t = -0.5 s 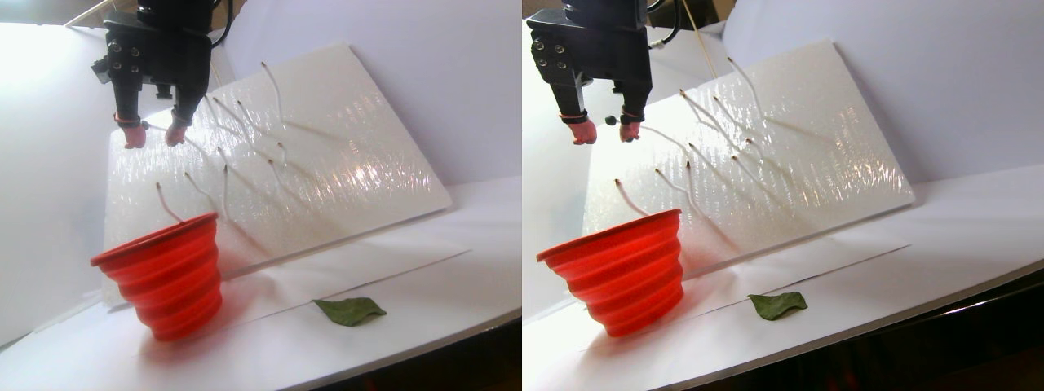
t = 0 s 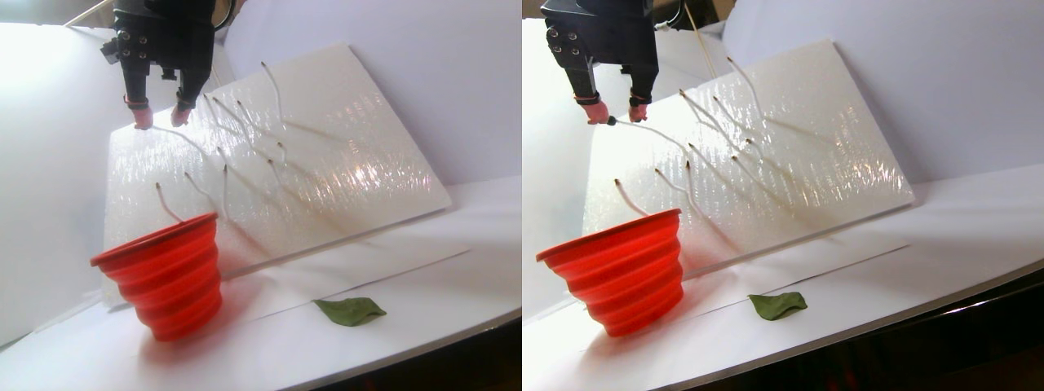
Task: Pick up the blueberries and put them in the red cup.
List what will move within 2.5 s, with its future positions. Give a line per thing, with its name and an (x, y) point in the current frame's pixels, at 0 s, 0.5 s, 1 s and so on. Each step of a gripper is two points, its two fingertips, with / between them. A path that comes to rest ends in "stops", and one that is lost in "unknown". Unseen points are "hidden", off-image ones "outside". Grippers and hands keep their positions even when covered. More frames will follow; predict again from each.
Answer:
black gripper with pink fingertips: (144, 127)/(179, 124) (137, 121)/(172, 118) (131, 115)/(165, 112) (125, 112)/(159, 108) (125, 116)/(156, 111) (124, 121)/(153, 114)

